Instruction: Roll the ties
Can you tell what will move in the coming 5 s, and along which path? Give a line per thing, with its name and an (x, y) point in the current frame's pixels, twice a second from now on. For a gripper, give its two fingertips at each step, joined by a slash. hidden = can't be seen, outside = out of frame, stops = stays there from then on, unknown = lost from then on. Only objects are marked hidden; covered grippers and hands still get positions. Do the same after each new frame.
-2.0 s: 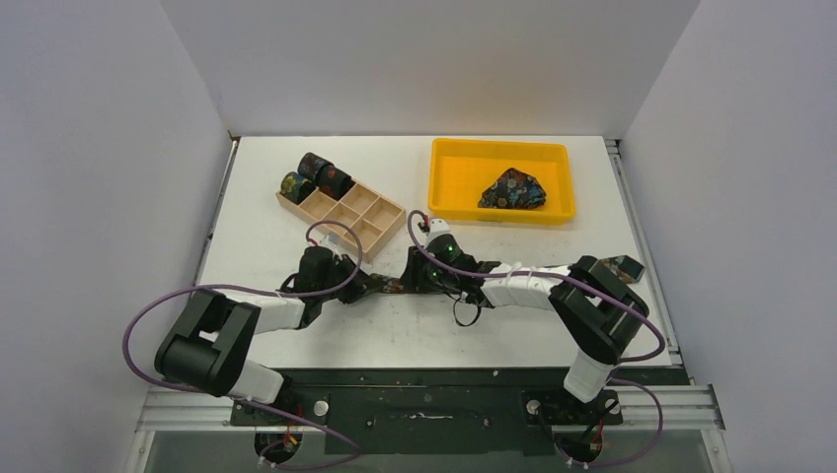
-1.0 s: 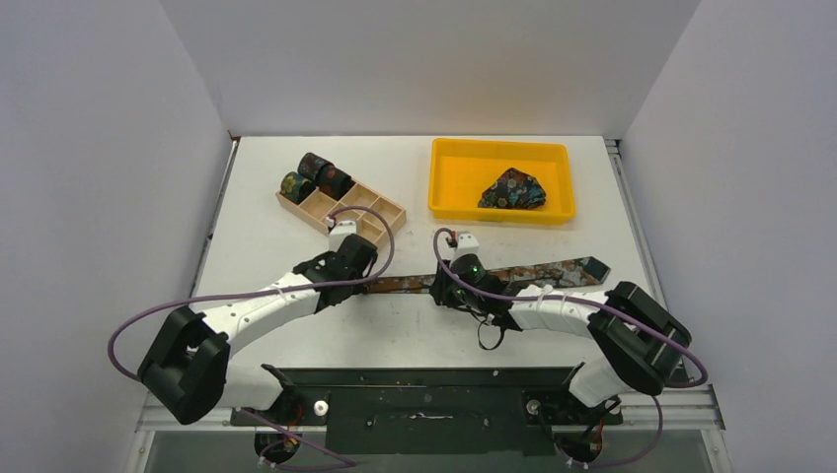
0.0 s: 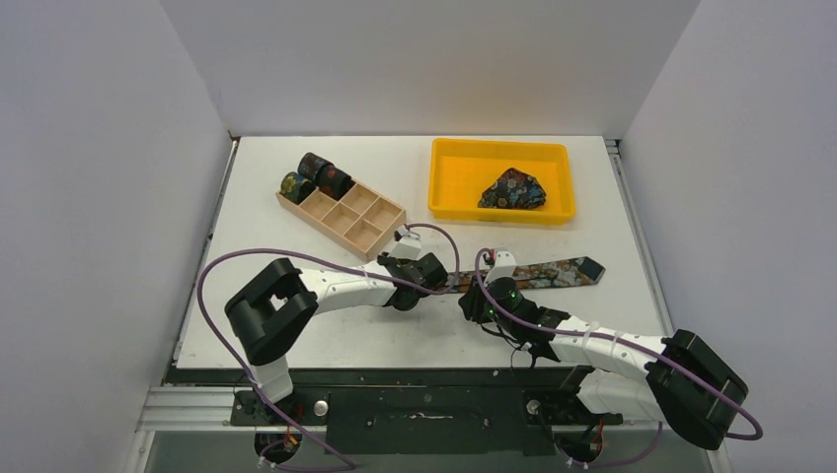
left gripper: (411, 284)/(407, 293) (410, 286)/(404, 295) (397, 279)/(391, 295) (368, 266)/(372, 293) (341, 268)/(360, 293) (341, 268)/(362, 294) (343, 268)/(365, 294) (343, 268)/(366, 295) (343, 268)/(367, 295) (343, 268)/(366, 295) (332, 263)/(359, 287)
right gripper: (463, 297)/(466, 314) (463, 297)/(466, 314) (452, 289)/(453, 307) (423, 271)/(422, 289) (387, 274)/(384, 290) (383, 273)/(381, 290) (379, 271)/(377, 286) (382, 267)/(380, 283) (378, 267)/(376, 282) (382, 262)/(379, 277) (403, 251)/(405, 267)

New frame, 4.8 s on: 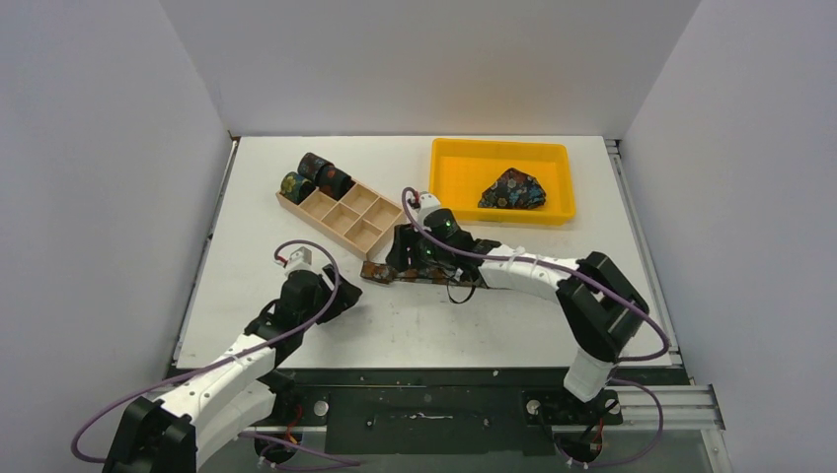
left gripper: (337, 267)/(362, 293) (321, 255)/(352, 275) (317, 246)/(356, 263) (314, 247)/(351, 263) (318, 249)/(353, 268) (314, 253)/(351, 270) (314, 255)/(351, 273) (314, 256)/(351, 274) (325, 245)/(356, 271) (330, 237)/(361, 263) (336, 236)/(364, 263)
right gripper: (391, 255)/(390, 269) (427, 243)/(436, 261) (403, 262)/(410, 279) (389, 269)/(391, 286) (385, 277)/(389, 294) (379, 285)/(383, 302) (382, 275)/(386, 291) (382, 279)/(386, 295) (386, 261)/(387, 277) stops

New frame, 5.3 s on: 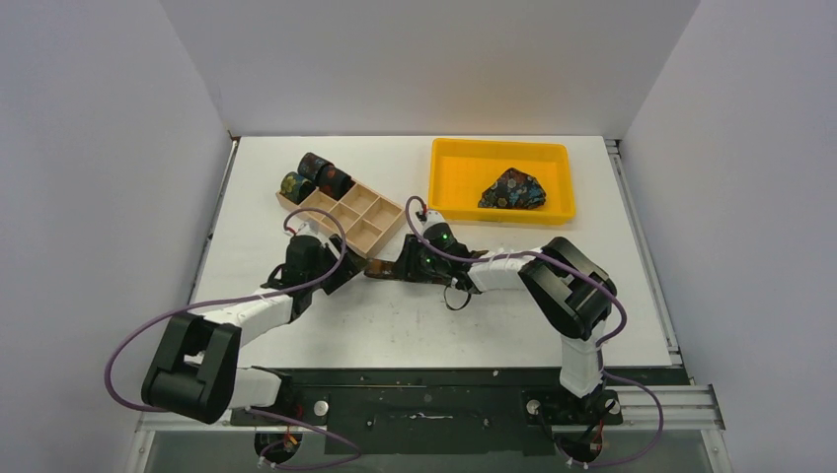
orange floral patterned tie: (489, 272) (486, 271) (483, 270) (481, 271) (474, 274) (464, 276) stops
left gripper: (340, 238)/(366, 265) (351, 240)/(370, 265) (361, 249)/(372, 268) (367, 264)/(368, 275) (361, 272)/(359, 282) (370, 275)/(366, 285) (399, 278)/(393, 286) (416, 280)/(410, 289) (416, 280)/(410, 289) (404, 276)/(399, 288) (368, 257)/(373, 281)
right gripper: (396, 263)/(395, 277) (398, 263)/(397, 277) (399, 263)/(398, 277) (402, 264)/(401, 278) (418, 269)/(417, 284) (444, 280)/(445, 297) (463, 290)/(465, 307) (469, 295)/(472, 312) (471, 295)/(473, 312) (466, 290)/(469, 308) (443, 275)/(448, 293)

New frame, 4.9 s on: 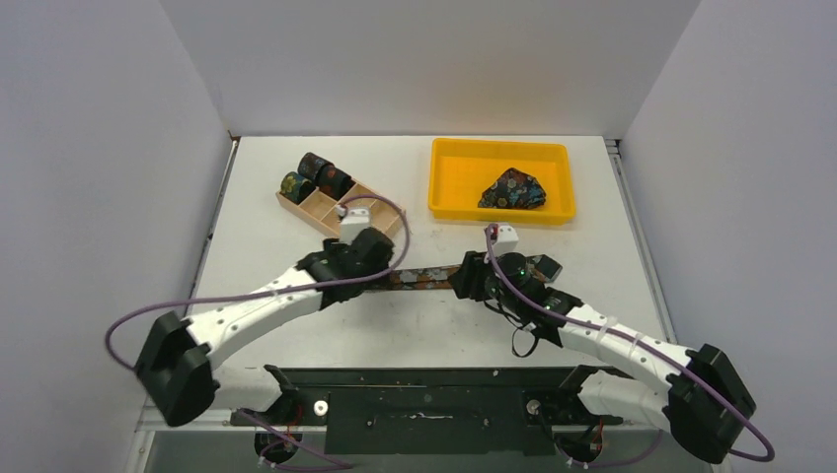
orange floral patterned tie: (462, 276) (462, 276) (462, 276) (462, 276) (462, 276) (462, 276) (461, 276) (458, 276) (445, 276) (437, 277) (437, 277)
left gripper: (379, 265)/(379, 285) (333, 241)/(360, 268) (330, 243)/(363, 267) (336, 244)/(365, 270) (343, 247)/(370, 273) (353, 254)/(373, 276) (364, 267)/(369, 279) (368, 271)/(366, 281) (370, 273)/(366, 284) (387, 278)/(381, 288) (406, 284)/(400, 293)
right gripper: (451, 277)/(456, 295) (400, 269)/(403, 286) (384, 268)/(384, 284) (388, 268)/(387, 284) (393, 268)/(392, 284) (394, 268)/(393, 284) (396, 269)/(395, 284) (410, 272)/(411, 288) (435, 280)/(439, 297) (453, 292)/(458, 309) (464, 301)/(469, 318)

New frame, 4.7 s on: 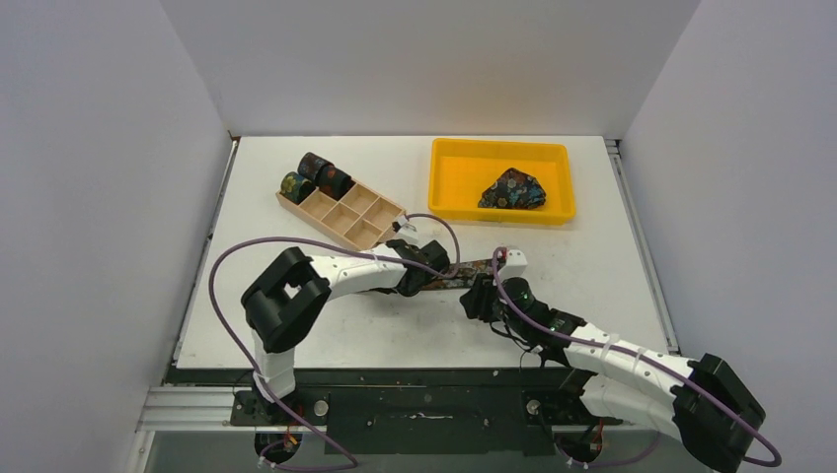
left gripper: (399, 281)/(394, 290) (412, 286)/(405, 295) (404, 282)/(399, 293) (370, 270)/(385, 287) (328, 264)/(359, 280) (308, 261)/(347, 272) (323, 263)/(356, 281) (330, 258)/(362, 282) (339, 249)/(369, 273) (353, 247)/(379, 273) (362, 255)/(377, 275)
right gripper: (462, 298)/(467, 315) (466, 303)/(471, 320) (466, 302)/(472, 319) (443, 290)/(450, 308) (406, 275)/(414, 291) (384, 269)/(387, 285) (382, 271)/(384, 287) (386, 269)/(387, 285) (396, 268)/(396, 283) stops

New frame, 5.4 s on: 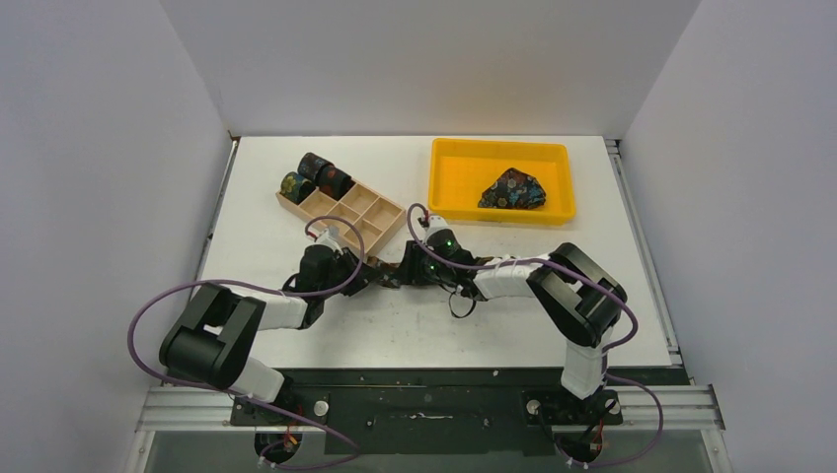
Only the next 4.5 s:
orange floral patterned tie: (441, 272) (442, 273) (432, 285) (425, 297) (420, 301) (423, 301) stops
left gripper: (369, 263)/(375, 276) (370, 266)/(373, 278) (366, 271)/(368, 282) (361, 278)/(361, 291) (359, 281)/(357, 294) (366, 283)/(362, 295) (394, 298)/(389, 309) (415, 309)/(409, 320) (401, 296)/(402, 317) (357, 243)/(374, 278)
right gripper: (400, 267)/(399, 282) (440, 255)/(445, 271) (445, 276)/(447, 292) (448, 295)/(450, 312) (443, 302)/(446, 318) (455, 299)/(456, 316) (466, 302)/(469, 318) (472, 302)/(476, 319) (471, 302)/(477, 318) (452, 272)/(467, 291)

